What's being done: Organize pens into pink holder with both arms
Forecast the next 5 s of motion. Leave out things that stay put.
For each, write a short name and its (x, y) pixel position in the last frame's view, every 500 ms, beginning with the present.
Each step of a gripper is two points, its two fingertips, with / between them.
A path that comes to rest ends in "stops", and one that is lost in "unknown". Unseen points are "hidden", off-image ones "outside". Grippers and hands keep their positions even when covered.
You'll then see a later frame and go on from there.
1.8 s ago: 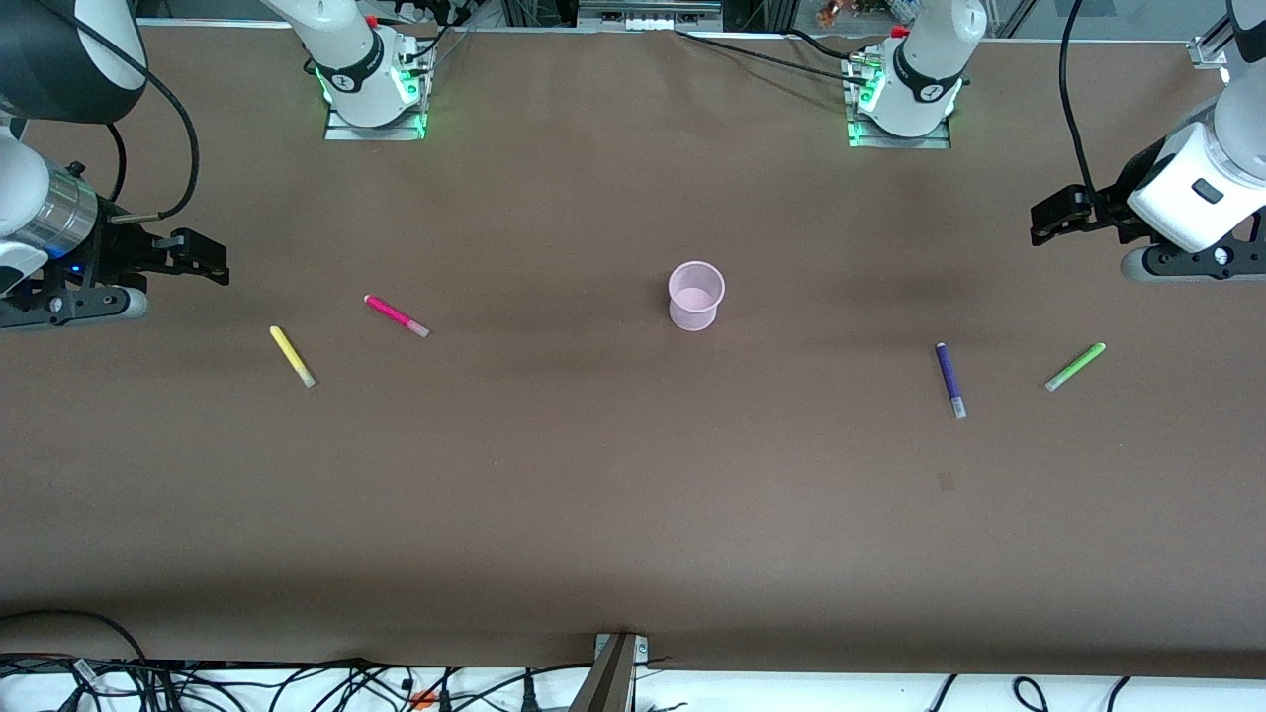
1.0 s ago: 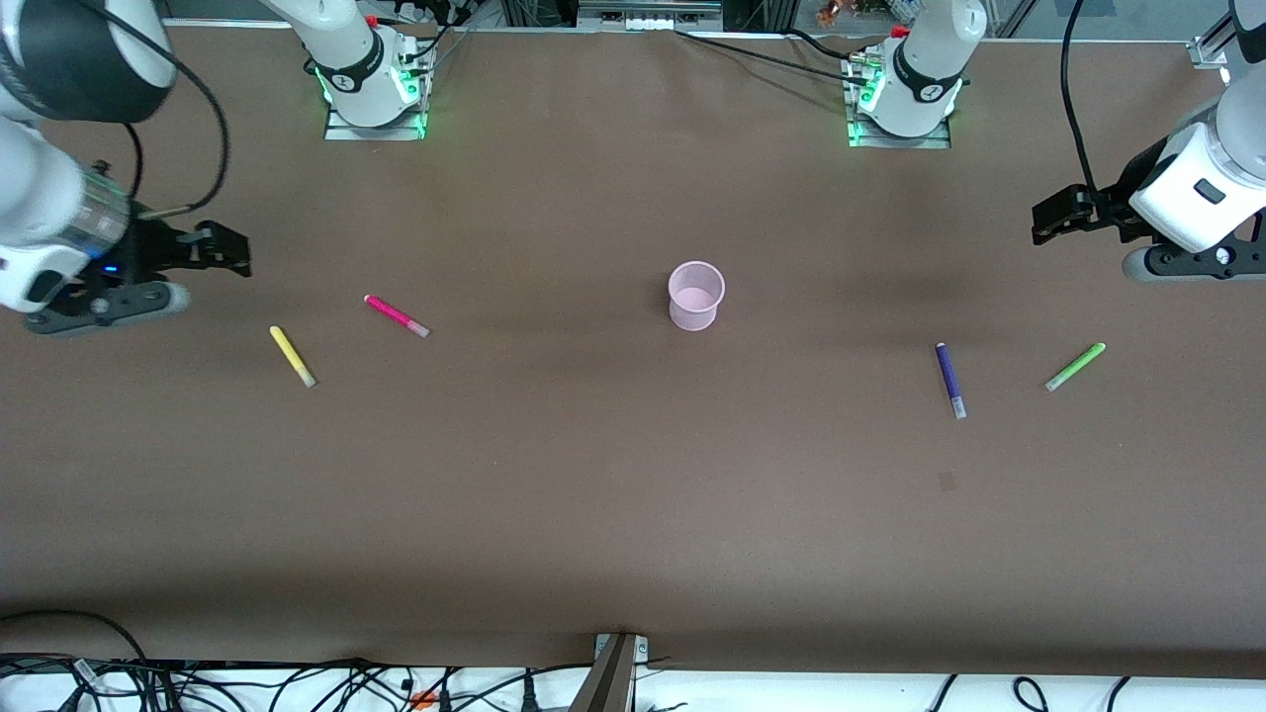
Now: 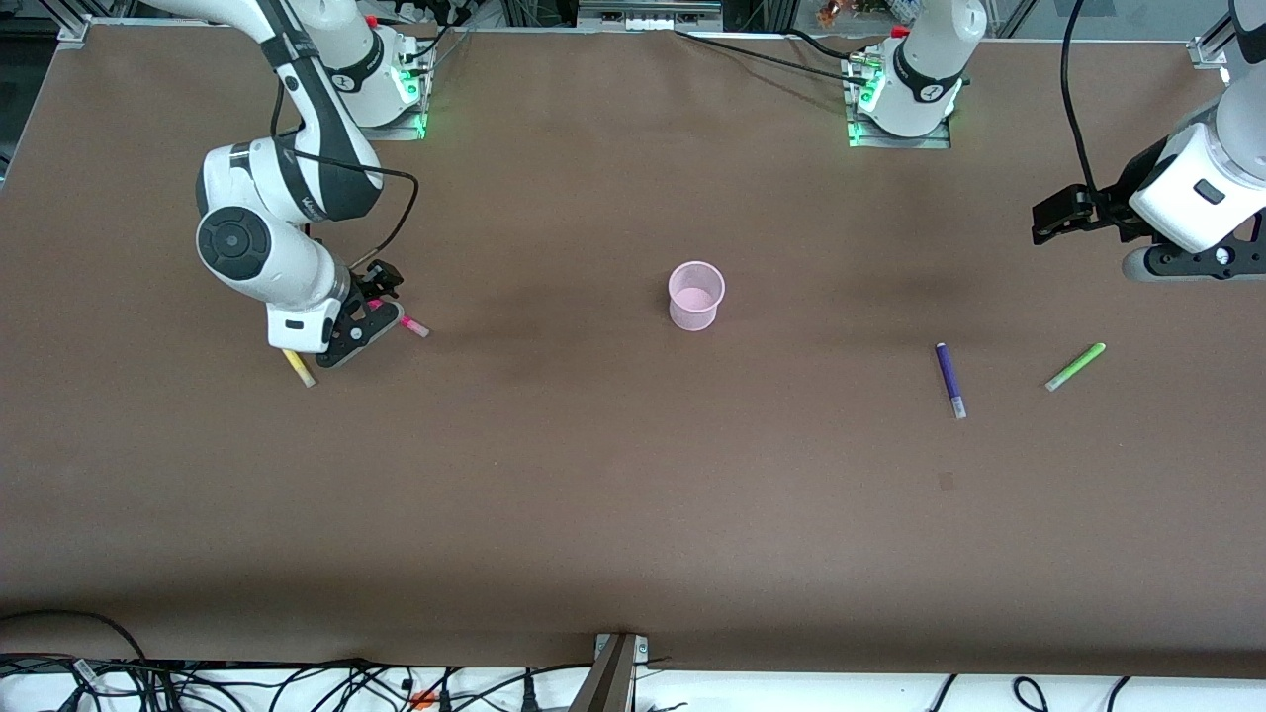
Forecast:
pink pen: (396, 314) (396, 314) (396, 314) (396, 314) (396, 317) (396, 324) (411, 323) (503, 304) (605, 285) (631, 274) (649, 264)
robot's right gripper: (344, 328)/(390, 295) (355, 330)/(395, 294) (347, 329)/(382, 290) (360, 330)/(389, 296) (371, 325)/(385, 309) (372, 332)/(378, 324) (381, 323)/(386, 313) (481, 297)/(486, 288) (586, 286)/(589, 278) (643, 251)/(644, 243) (637, 243)/(636, 235)

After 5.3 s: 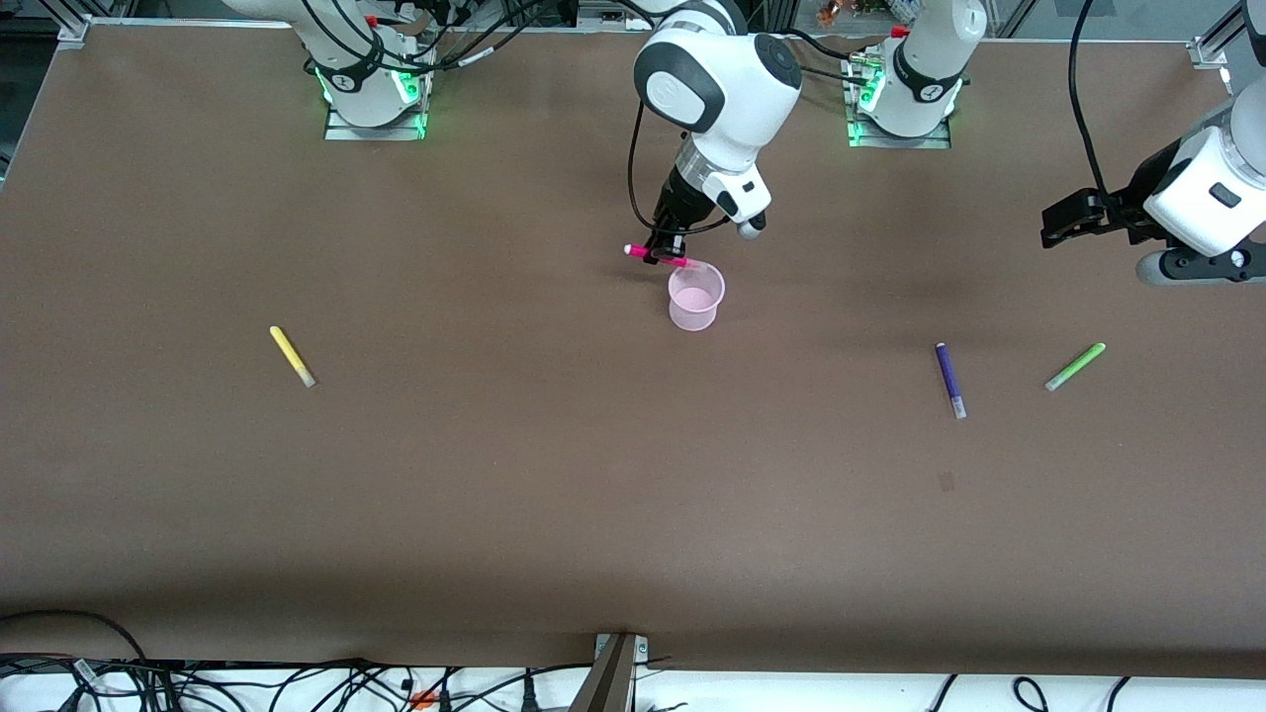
pink pen: (661, 257) (672, 266) (674, 270) (672, 271) (673, 276) (680, 285) (688, 294) stops
robot's left gripper: (1046, 239)/(1125, 236) (1046, 239)/(1125, 236) (1046, 239)/(1125, 236) (1046, 239)/(1125, 236) (1046, 239)/(1125, 236) (1046, 239)/(1125, 236) (1046, 239)/(1125, 236) (1031, 248)/(1108, 246) (1007, 283)/(1078, 282) (970, 333)/(1029, 331) (929, 351)/(981, 350)
robot's right gripper: (650, 261)/(650, 253) (663, 270)/(663, 262) (665, 275)/(665, 267) (663, 276)/(663, 268) (661, 278)/(661, 270) (662, 283)/(661, 264) (653, 288)/(655, 255) (542, 276)/(576, 227) (324, 285)/(395, 245) (194, 301)/(274, 277) (181, 306)/(260, 289)

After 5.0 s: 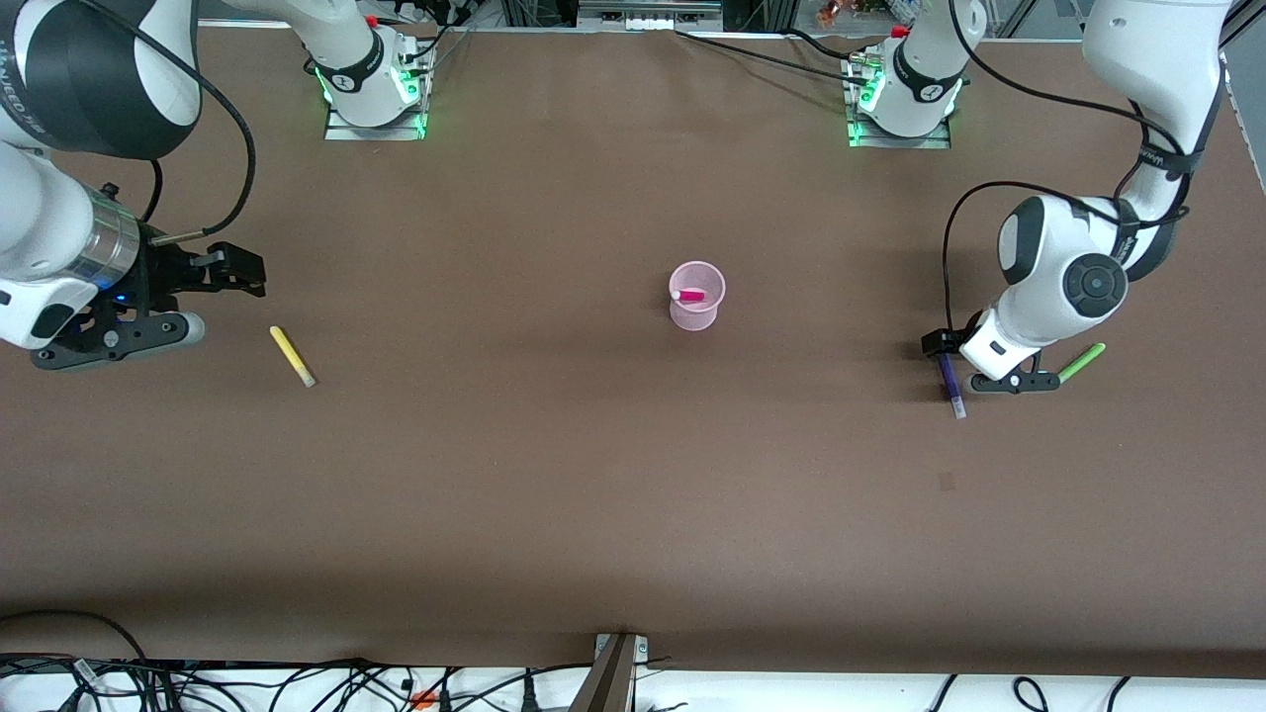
blue-purple pen: (952, 380) (952, 380) (952, 380) (951, 366) (899, 338) (817, 310) (757, 302) (724, 292) (700, 269) (695, 274) (691, 290)
robot's left gripper: (929, 351)/(981, 350) (936, 362)/(976, 362) (943, 368)/(954, 368) (944, 352)/(954, 352) (892, 324)/(901, 321) (803, 299)/(809, 292) (748, 308)/(753, 298) (716, 285)/(720, 275) (691, 265)/(696, 256) (689, 271)/(693, 261) (686, 291)/(699, 255)
robot's right gripper: (181, 306)/(260, 289) (206, 296)/(283, 281) (193, 301)/(268, 287) (183, 292)/(260, 278) (185, 289)/(262, 275) (193, 286)/(269, 271) (216, 278)/(292, 264) (241, 270)/(318, 260) (186, 279)/(262, 276) (146, 259)/(223, 260) (106, 252)/(185, 257)

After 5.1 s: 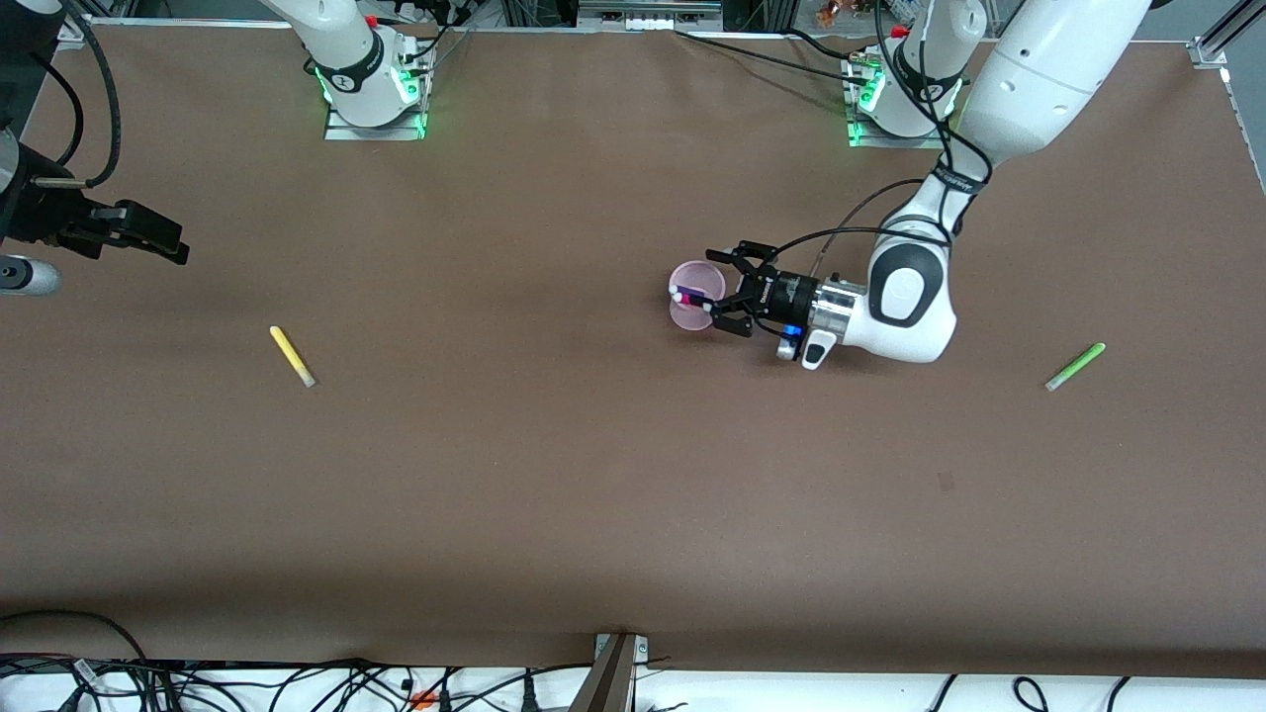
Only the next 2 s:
robot's left gripper: (691, 296)/(707, 256) (766, 297)/(802, 252) (866, 295)/(921, 266) (964, 213)/(1040, 197) (1012, 212)/(1091, 195)

